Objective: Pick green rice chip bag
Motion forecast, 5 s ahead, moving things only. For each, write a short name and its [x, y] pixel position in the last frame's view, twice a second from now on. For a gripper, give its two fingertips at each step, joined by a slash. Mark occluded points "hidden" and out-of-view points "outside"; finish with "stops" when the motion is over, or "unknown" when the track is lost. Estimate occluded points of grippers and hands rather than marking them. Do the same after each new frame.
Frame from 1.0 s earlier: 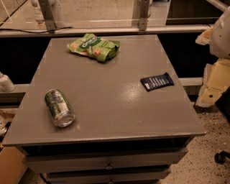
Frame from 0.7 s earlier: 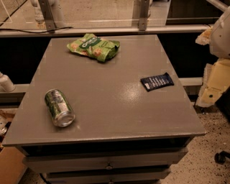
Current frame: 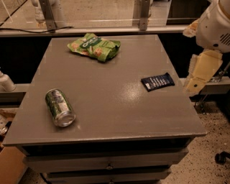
robot gripper: [189, 93]/[185, 34] [164, 75]/[166, 24] [141, 63]/[148, 19] [122, 60]/[134, 23] [115, 60]/[129, 25] [111, 59]/[125, 25] [102, 55]/[117, 24] [94, 53]/[109, 26] [87, 55]/[101, 30] [85, 56]/[99, 34] [85, 56]/[96, 39]

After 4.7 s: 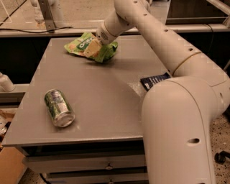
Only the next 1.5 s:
robot gripper: [85, 57]/[98, 36] [86, 56]/[96, 40] [87, 55]/[93, 44] [87, 54]/[91, 47]

